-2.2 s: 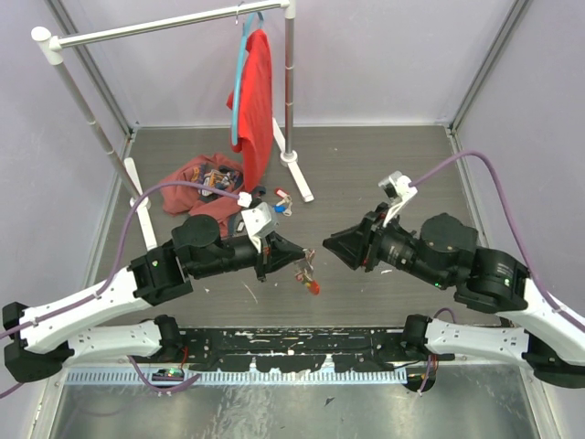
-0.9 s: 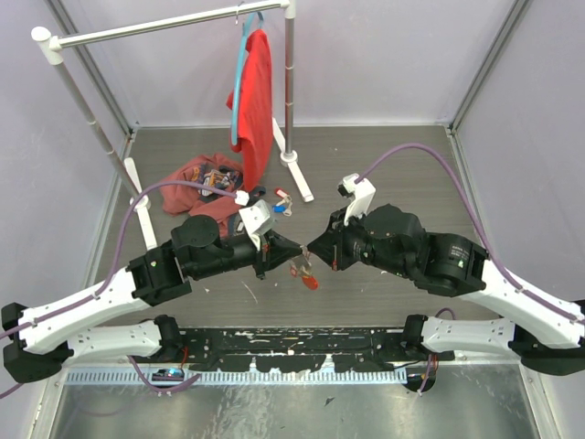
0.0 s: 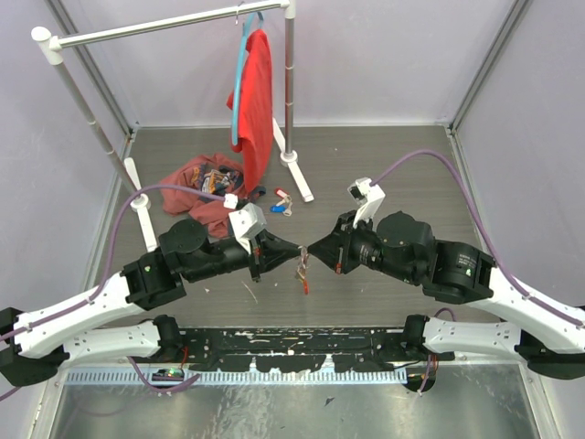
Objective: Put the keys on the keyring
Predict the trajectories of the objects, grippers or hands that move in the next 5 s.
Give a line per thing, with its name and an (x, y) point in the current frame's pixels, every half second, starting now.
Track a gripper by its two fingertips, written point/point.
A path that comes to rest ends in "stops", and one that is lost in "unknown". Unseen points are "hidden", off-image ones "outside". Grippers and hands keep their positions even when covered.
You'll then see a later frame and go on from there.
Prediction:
red-handled metal keyring with tagged keys: (303, 270) (302, 269) (302, 270) (304, 275) (303, 281) (298, 282) (297, 281) (308, 284) (311, 288) stops
robot's left gripper: (300, 248)/(300, 248) (299, 247)/(299, 247) (299, 247)/(299, 247) (301, 253)/(301, 253) (300, 257)/(300, 257) (299, 258)/(299, 258) (297, 256)/(297, 263) (293, 251)/(295, 265) (297, 253)/(299, 266) (307, 261)/(308, 273) (308, 264)/(308, 271)
robot's right gripper: (311, 246)/(312, 246) (316, 246)/(318, 245) (319, 245)/(325, 242) (308, 257)/(313, 242) (303, 261)/(304, 249) (298, 260)/(298, 259) (299, 259)/(299, 259) (309, 265)/(309, 264) (317, 271)/(317, 271) stops

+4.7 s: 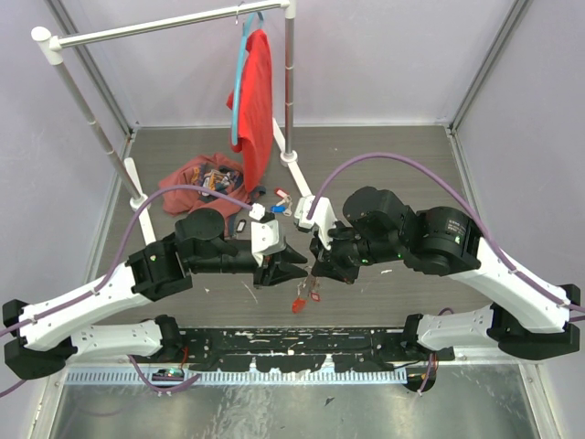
red-handled metal keyring with tagged keys: (305, 289) (308, 291) (305, 283) (303, 273) (298, 268) (294, 268) (296, 268) (299, 271) (297, 269) (295, 271) (301, 272)
robot's left gripper: (307, 262)/(308, 272) (308, 266)/(309, 271) (308, 268)/(308, 268) (301, 250)/(301, 250) (298, 247)/(298, 247) (298, 245)/(298, 245) (297, 246)/(297, 246) (298, 247)/(298, 247) stops
robot's right gripper: (313, 271)/(314, 270) (311, 273)/(311, 272) (310, 273)/(313, 264) (323, 248)/(330, 241) (308, 249)/(314, 245) (309, 247)/(311, 246) (309, 248)/(312, 245) (305, 250)/(309, 247) (306, 250)/(306, 250) stops

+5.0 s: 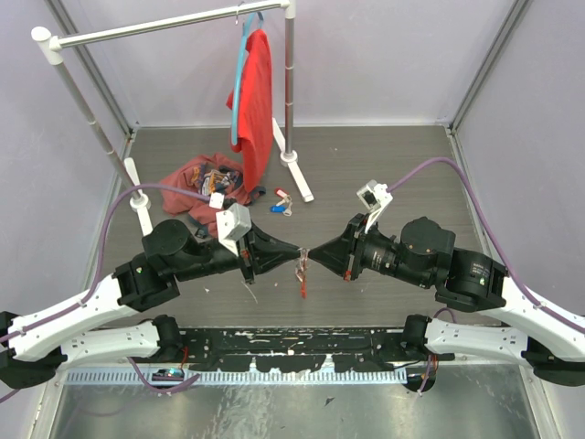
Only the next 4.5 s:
red-handled metal keyring with tagged keys: (302, 272) (306, 276) (305, 281) (302, 283) (297, 281) (289, 272) (279, 254) (294, 239) stops
robot's left gripper: (300, 251)/(300, 251) (300, 257)/(300, 257) (301, 262)/(301, 262) (301, 262)/(301, 262) (298, 259)/(298, 259) (290, 251)/(290, 251) (284, 238)/(284, 238) (310, 238)/(318, 247) (271, 217)/(295, 237) (222, 235)/(250, 248)
robot's right gripper: (310, 251)/(310, 251) (310, 253)/(310, 253) (306, 257)/(306, 257) (309, 257)/(309, 256) (312, 258)/(320, 251) (326, 246)/(354, 231) (335, 241)/(367, 230) (340, 244)/(370, 234) (340, 249)/(375, 239) (347, 246)/(381, 234)

